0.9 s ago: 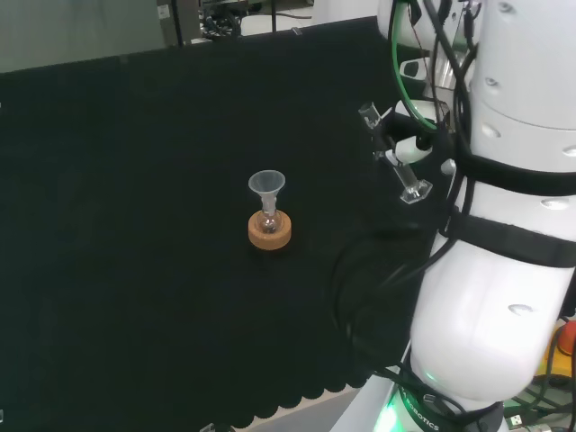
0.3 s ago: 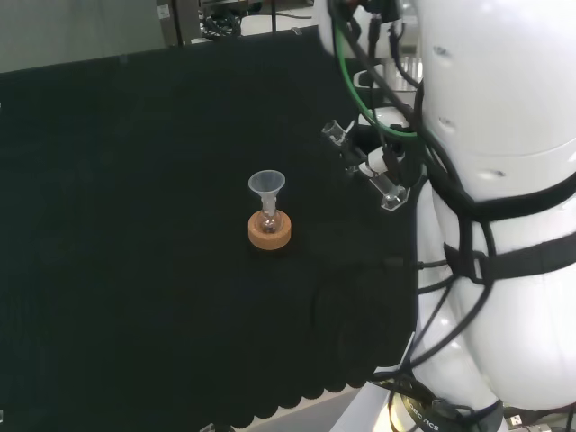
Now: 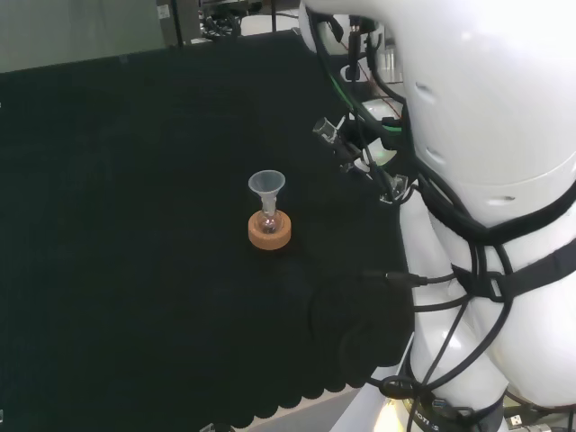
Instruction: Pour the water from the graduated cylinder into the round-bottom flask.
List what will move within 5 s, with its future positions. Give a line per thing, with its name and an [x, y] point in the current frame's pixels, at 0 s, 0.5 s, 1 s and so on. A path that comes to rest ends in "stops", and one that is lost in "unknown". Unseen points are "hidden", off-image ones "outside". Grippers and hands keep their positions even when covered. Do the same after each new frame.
clear graduated cylinder: [358, 159] [354, 164] [344, 175] [335, 181] [327, 173] [329, 168] [330, 168] [330, 170] [331, 172] stops
robot's hand: [346, 169] [343, 174] [334, 186] [325, 196] [319, 186] [322, 180] [324, 181] [325, 185] [325, 187] [328, 187] [330, 187]

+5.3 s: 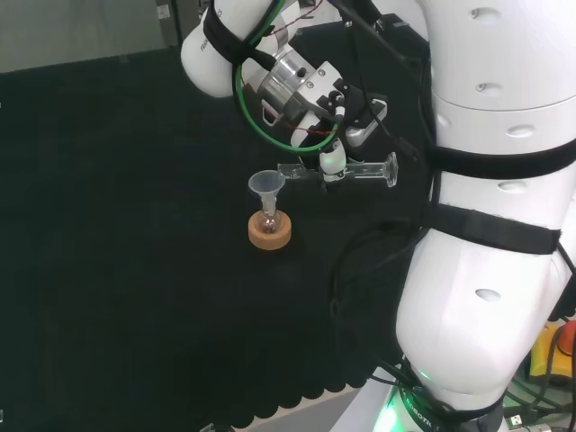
clear graduated cylinder: [337, 170] [336, 169] [334, 169] [332, 169] [332, 167] [331, 166] [331, 165] [331, 165] [333, 161] [346, 148] [362, 137]
robot's hand: [333, 186] [332, 185] [331, 183] [330, 183] [331, 182] [330, 181] [330, 180] [327, 181] [328, 177] [334, 157] [354, 147]

